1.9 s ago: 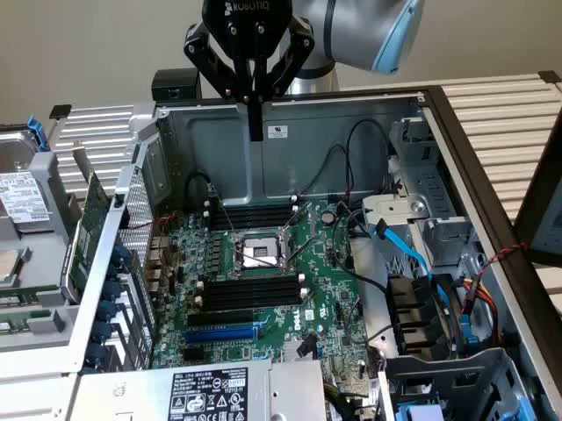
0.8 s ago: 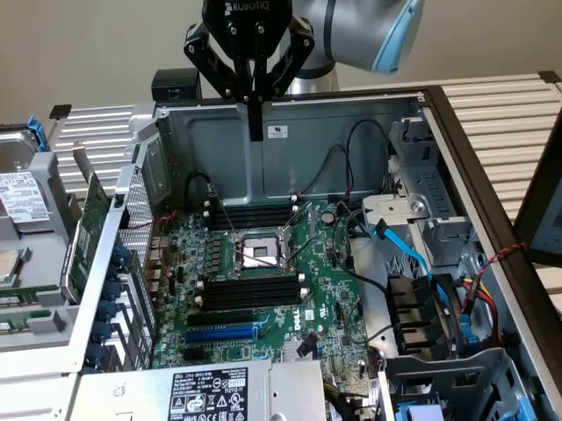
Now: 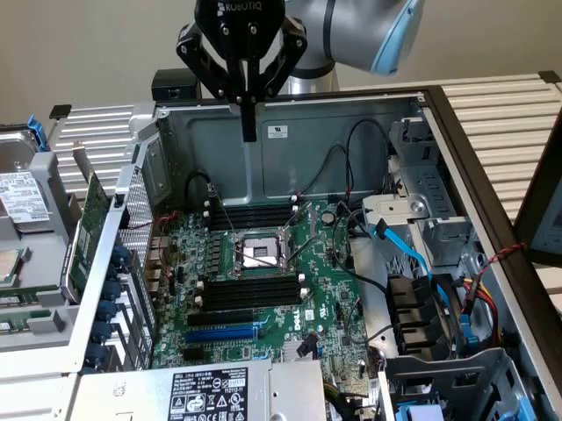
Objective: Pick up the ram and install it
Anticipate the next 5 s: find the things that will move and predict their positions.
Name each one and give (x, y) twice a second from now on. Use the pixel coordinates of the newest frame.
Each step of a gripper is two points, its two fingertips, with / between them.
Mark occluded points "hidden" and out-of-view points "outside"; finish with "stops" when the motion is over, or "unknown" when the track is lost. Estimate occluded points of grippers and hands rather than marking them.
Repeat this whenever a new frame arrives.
black Robotiq gripper: (247, 142)/(254, 142) (234, 143)/(241, 143) (219, 144)/(226, 144) (200, 146)/(207, 145) (181, 148)/(188, 147) (160, 148)/(167, 148) (139, 150)/(146, 150) (118, 151)/(125, 151) (96, 153)/(103, 152) (75, 154)/(82, 154) (54, 156)/(61, 156)

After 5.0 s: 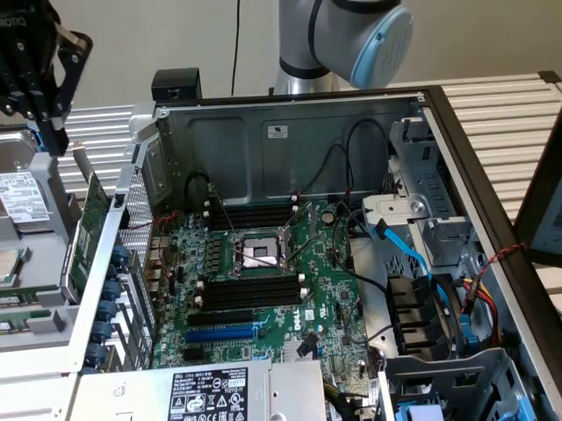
black Robotiq gripper: (54, 156)/(61, 156) (32, 158)/(39, 158) (12, 159)/(18, 159) (0, 160)/(5, 160) outside outside outside outside outside outside outside

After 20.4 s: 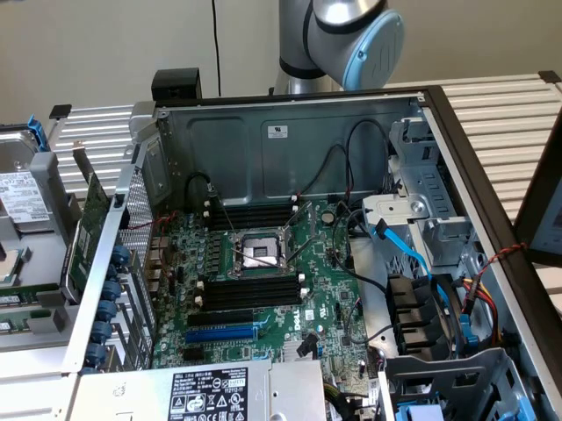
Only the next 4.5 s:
black Robotiq gripper: (0, 290)/(0, 260) (0, 297)/(1, 267) (0, 304)/(2, 273) (0, 310)/(4, 280) (0, 317)/(5, 286) (1, 322)/(7, 292) (2, 326)/(9, 297) (4, 331)/(11, 302) (6, 330)/(12, 308) (7, 329)/(12, 311)

